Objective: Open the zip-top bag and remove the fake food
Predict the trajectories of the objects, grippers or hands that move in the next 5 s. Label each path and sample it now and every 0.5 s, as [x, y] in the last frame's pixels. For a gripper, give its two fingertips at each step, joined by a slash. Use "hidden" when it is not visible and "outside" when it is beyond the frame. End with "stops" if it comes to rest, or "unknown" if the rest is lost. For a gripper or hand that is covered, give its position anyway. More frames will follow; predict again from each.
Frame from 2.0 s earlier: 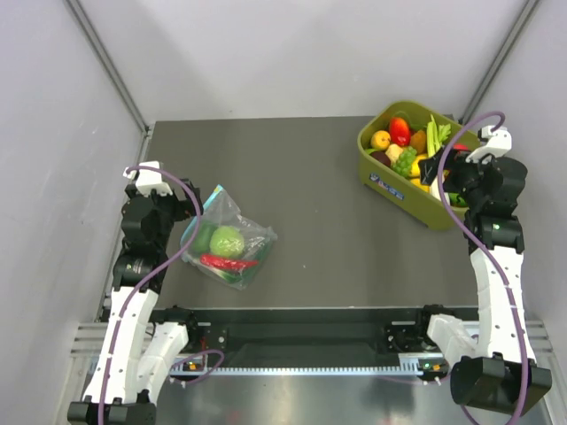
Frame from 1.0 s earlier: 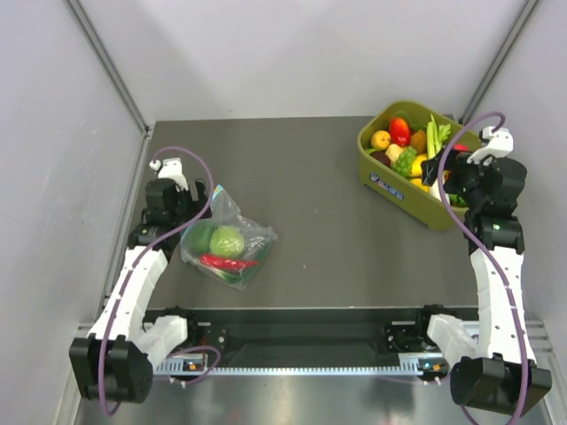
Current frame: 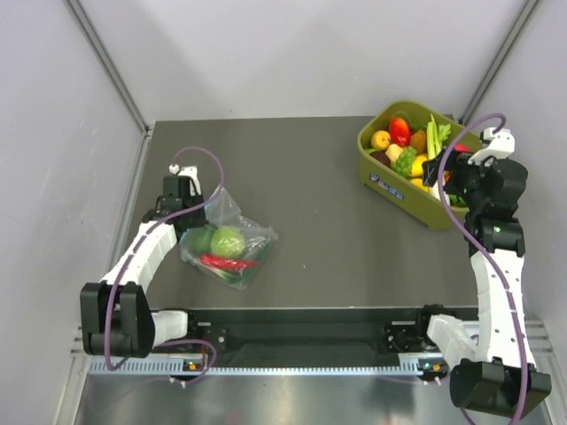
clear zip-top bag: [227, 238] [232, 239] [232, 239] [233, 239] [237, 242] [246, 245] [252, 241] [264, 231] [277, 219] [271, 233] [272, 235]
green onion: [236, 271] [240, 273] [240, 273] [240, 273] [242, 275] [243, 279] [245, 276] [253, 266] [265, 247] [258, 246] [259, 248]
green bell pepper: [203, 238] [208, 236] [208, 236] [208, 236] [211, 237] [225, 234] [234, 231] [249, 224] [263, 215] [262, 231] [263, 236]
pale green cabbage: [227, 242] [232, 243] [232, 243] [232, 243] [237, 244] [248, 247] [255, 247] [268, 243] [286, 233] [288, 242] [290, 244]
red chili pepper: [228, 263] [230, 263] [230, 263] [231, 263] [233, 265] [236, 267] [239, 265] [246, 256] [259, 242] [260, 254] [261, 256]
robot's left gripper: [202, 219]/[202, 219] [231, 210]/[231, 210] [198, 202]/[216, 202] [203, 218]/[216, 218] [220, 219]/[220, 219] [237, 214]/[237, 214] [239, 213]/[239, 213] [240, 213]/[251, 217] [242, 190]/[255, 196] [260, 162]/[273, 174] [282, 186]/[289, 202]
robot's right gripper: [425, 163]/[460, 167] [404, 167]/[435, 165] [314, 195]/[336, 180] [307, 196]/[329, 180] [307, 197]/[328, 180] [280, 216]/[295, 198] [269, 217]/[278, 206] [270, 201]/[270, 200] [297, 186]/[297, 186] [293, 211]/[293, 211] [295, 212]/[295, 212]

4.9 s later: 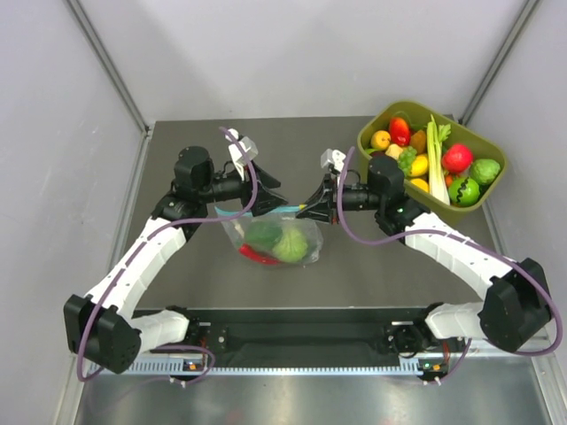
clear zip-top bag: [272, 235] [273, 235] [272, 236] [272, 236] [271, 238] [270, 242] [270, 243] [271, 242] [274, 238] [289, 230] [299, 226]
green onion: [259, 248] [260, 249] [262, 250] [262, 250] [262, 251] [261, 254] [261, 255] [262, 254] [266, 252] [284, 249] [294, 248]
green bell pepper: [263, 236] [264, 237] [264, 241] [264, 242] [264, 244] [265, 248] [265, 250] [266, 249] [269, 245] [286, 238] [296, 235]
pale green cabbage: [290, 244] [290, 245] [290, 244] [290, 244] [290, 246] [291, 249] [291, 250] [291, 250] [294, 246] [305, 236] [312, 231]
red chili pepper: [260, 256] [261, 257] [263, 258] [263, 259] [263, 260] [262, 263] [262, 265] [263, 264] [267, 261] [286, 257] [295, 255]
robot's left gripper: [281, 184]/[288, 200] [291, 200]/[294, 216] [295, 213]/[295, 213] [295, 213]/[295, 213] [296, 203]/[299, 220] [297, 200]/[301, 216] [299, 205]/[300, 210] stops
robot's right gripper: [295, 213]/[295, 212] [296, 210]/[296, 210] [302, 215]/[304, 198] [301, 212]/[302, 206] [297, 210]/[297, 210] [294, 217]/[294, 217] [293, 220]/[293, 220] [295, 214]/[295, 214] [305, 206]/[305, 206] [323, 188]/[323, 188] [330, 170]/[330, 170]

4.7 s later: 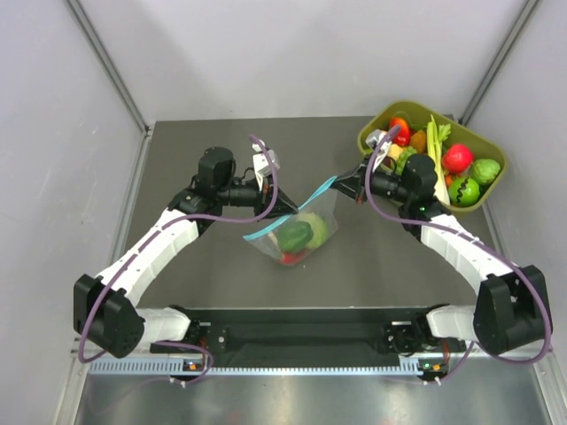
clear zip-top bag: [297, 226] [301, 226] [304, 226] [304, 226] [303, 226] [303, 223] [307, 214] [313, 198] [316, 191] stops
green onion: [293, 248] [294, 247] [295, 247] [295, 247] [295, 247] [296, 246] [301, 238] [307, 225] stops
green bell pepper: [294, 236] [297, 235] [299, 235] [299, 235] [298, 235] [299, 233] [303, 223] [307, 208] [310, 204] [314, 207] [317, 209]
pale green cabbage: [311, 231] [314, 232] [315, 232] [315, 232] [315, 232] [316, 230] [318, 219] [322, 202] stops
red chili pepper: [295, 256] [296, 254] [296, 253] [296, 253] [296, 253] [298, 252] [304, 243] [312, 228] stops
robot's right gripper: [329, 181]/[329, 181] [340, 154]/[340, 154] [346, 154]/[351, 150] [342, 196]/[348, 172] [336, 203]/[340, 183] [326, 194]/[326, 194] [325, 171]/[325, 171] [324, 152]/[324, 152] [324, 147]/[324, 146] [348, 139]/[367, 135] [328, 180]/[347, 179]

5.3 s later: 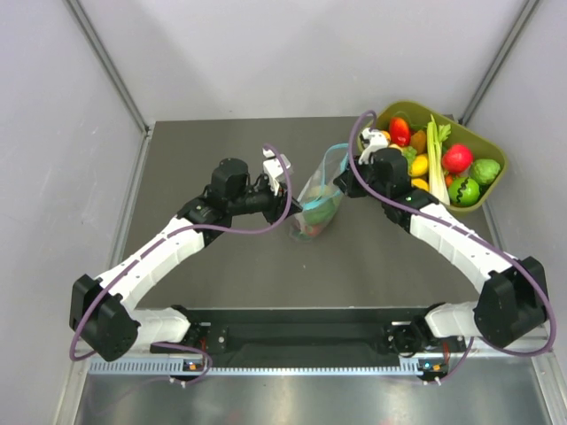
clear zip-top bag: [319, 193] [312, 197] [301, 204] [298, 202] [299, 205] [300, 209] stops
green onion: [309, 223] [307, 225] [302, 226] [297, 222] [289, 220] [290, 222] [291, 223] [291, 223] [291, 224] [292, 225] [300, 221]
green bell pepper: [317, 210] [314, 213] [307, 217] [305, 217] [300, 215] [304, 213] [305, 214] [306, 215] [304, 216] [302, 217] [304, 213]
pale green cabbage: [321, 201] [316, 202] [312, 204] [310, 202] [296, 198] stops
red chili pepper: [314, 228] [313, 230] [310, 233] [307, 233] [293, 230] [288, 228] [287, 228] [286, 228] [285, 229] [285, 230] [293, 230]
robot's left gripper: [299, 204]/[302, 208] [293, 196]/[308, 215] [287, 194]/[300, 206] [273, 192]/[273, 192] [265, 181]/[265, 181] [280, 193]/[280, 193] [284, 195]/[284, 195] stops
robot's right gripper: [335, 180]/[336, 180] [316, 192]/[316, 192] [304, 200]/[304, 200] [312, 198]/[312, 198] [337, 192]/[337, 192] [341, 207]/[356, 203] [330, 186]/[342, 179] [301, 207]/[310, 201] [294, 223]/[303, 216] [297, 225]/[297, 225] [302, 204]/[302, 204]

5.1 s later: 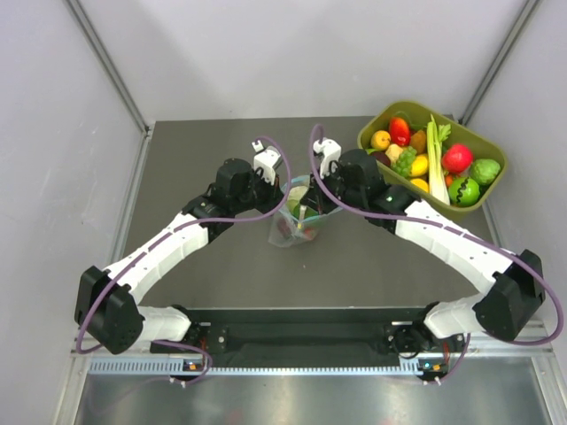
green onion: [301, 220] [311, 206] [312, 193] [326, 184] [357, 171] [379, 156] [401, 143] [407, 141] [414, 150] [413, 146] [407, 132]
robot's right gripper: [302, 200]/[302, 200] [306, 179]/[306, 179] [308, 153]/[308, 153] [330, 137]/[330, 137] [377, 110]/[377, 110] [433, 87]/[433, 87] [436, 89]/[436, 89] [426, 97]/[426, 97] [421, 130]/[421, 130] [420, 144]/[435, 149] [421, 139]/[439, 144]

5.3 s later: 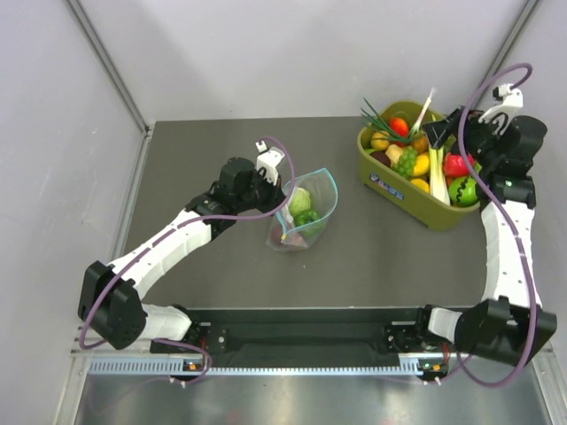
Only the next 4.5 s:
green bell pepper: [308, 222] [308, 223] [308, 223] [308, 223] [308, 226] [308, 227] [309, 221] [309, 207] [311, 190] [358, 150]
robot's right gripper: [425, 125]/[449, 127] [330, 172]/[345, 160] [296, 206]/[307, 198] [302, 217]/[311, 211] [306, 225]/[313, 221] [312, 231]/[317, 228] [316, 225]/[316, 225] [313, 200]/[313, 199] [318, 190]/[318, 190] [372, 146]/[372, 146]

